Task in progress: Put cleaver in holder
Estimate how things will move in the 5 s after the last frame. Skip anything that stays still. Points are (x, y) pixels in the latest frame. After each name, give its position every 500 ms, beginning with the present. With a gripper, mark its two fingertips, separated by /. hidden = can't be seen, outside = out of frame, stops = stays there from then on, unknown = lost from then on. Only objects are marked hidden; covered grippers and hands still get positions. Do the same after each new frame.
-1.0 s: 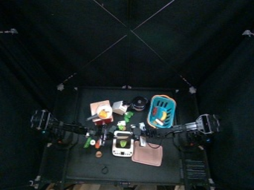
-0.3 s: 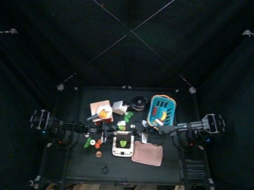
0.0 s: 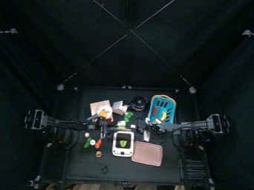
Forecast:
toy cleaver: (125, 130) (128, 119) (127, 112) (125, 110) (124, 109) (124, 108) (124, 108) (125, 108) (125, 108) stops
robot's left gripper: (117, 121)/(117, 128) (108, 115)/(108, 122) (103, 115)/(103, 123) stops
robot's right gripper: (136, 130)/(137, 127) (137, 121)/(138, 118) (136, 114)/(138, 111) (137, 114)/(138, 111) (136, 113)/(137, 111) (136, 111)/(137, 109) (136, 111)/(137, 109) (134, 111)/(135, 108) (133, 110)/(134, 107) stops

